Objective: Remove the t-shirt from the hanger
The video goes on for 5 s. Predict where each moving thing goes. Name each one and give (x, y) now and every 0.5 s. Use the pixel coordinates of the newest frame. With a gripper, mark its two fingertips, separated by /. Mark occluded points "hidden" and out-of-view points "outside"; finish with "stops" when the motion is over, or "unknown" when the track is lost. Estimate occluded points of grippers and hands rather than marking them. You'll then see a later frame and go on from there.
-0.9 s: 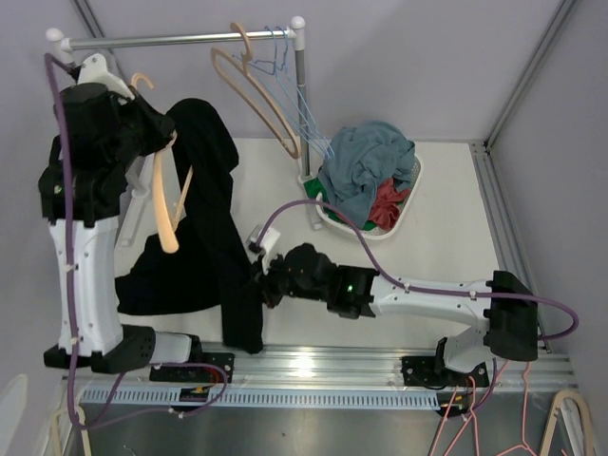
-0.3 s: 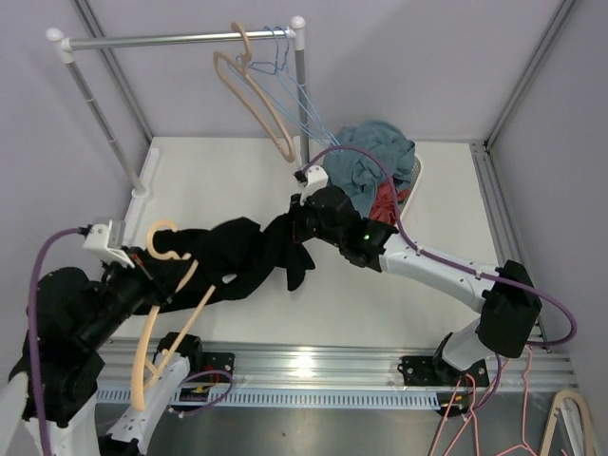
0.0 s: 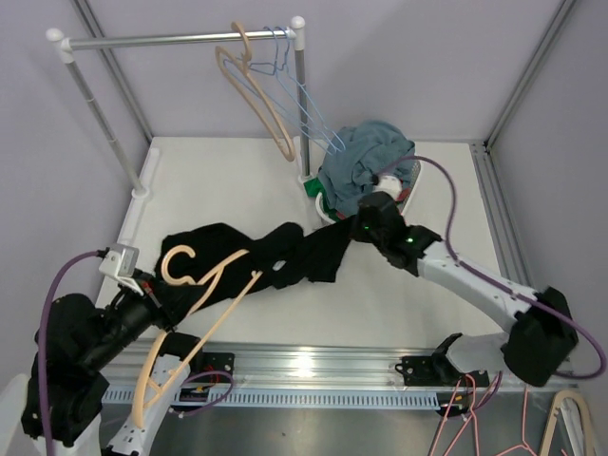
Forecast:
black t-shirt: (258, 256) (327, 252) (362, 161) (371, 172) (378, 189) (384, 203) (386, 207) (384, 207) (384, 205) (384, 200) (382, 208)
peach plastic hanger: (190, 313) (199, 302) (198, 282) (201, 271) (205, 262) (209, 255) (209, 256) (198, 214) (181, 166) (176, 134) (182, 107)
robot's left gripper: (201, 284)/(203, 284) (196, 279)/(198, 280) (204, 251)/(206, 251) (206, 234)/(208, 234) (212, 226)/(214, 226) (215, 223)/(216, 223) (214, 226)/(215, 226) (197, 187)/(199, 187) (173, 131)/(174, 130) (169, 100)/(171, 99) (182, 80)/(184, 79)
robot's right gripper: (352, 223)/(353, 223) (391, 175)/(391, 175) (387, 25)/(387, 25) outside outside (375, 169)/(375, 169) (372, 165)/(401, 174) (379, 191)/(410, 199) (384, 201)/(384, 201) (382, 121)/(382, 121) (351, 188)/(378, 195)

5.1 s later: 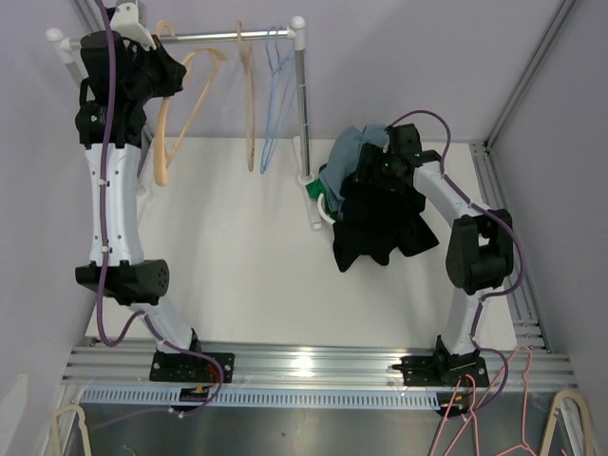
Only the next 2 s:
peach plastic hanger: (183, 100) (205, 91) (211, 95) (210, 97) (206, 100)
robot's left gripper: (181, 69)/(183, 69) (212, 67)/(214, 67) (203, 74)/(225, 73) (160, 136)/(199, 130) (185, 244)/(218, 243)
robot's right gripper: (354, 183)/(381, 190) (354, 193)/(381, 200) (353, 189)/(381, 196) (372, 171)/(402, 174) (387, 225)/(417, 225)

